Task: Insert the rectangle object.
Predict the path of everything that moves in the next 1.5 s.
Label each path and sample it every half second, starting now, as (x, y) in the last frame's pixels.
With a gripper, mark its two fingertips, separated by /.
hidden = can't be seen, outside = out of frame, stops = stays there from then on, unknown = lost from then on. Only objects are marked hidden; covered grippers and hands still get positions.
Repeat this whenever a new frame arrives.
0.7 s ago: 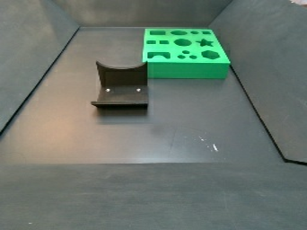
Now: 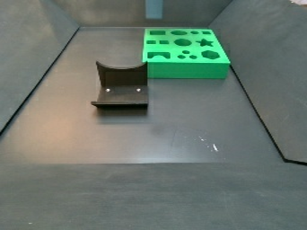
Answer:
blue rectangular block: (154, 1) (158, 13) (158, 23) (158, 29)
robot gripper: outside (149, 9)/(168, 9) (149, 20)/(167, 20) (149, 26)/(167, 26)

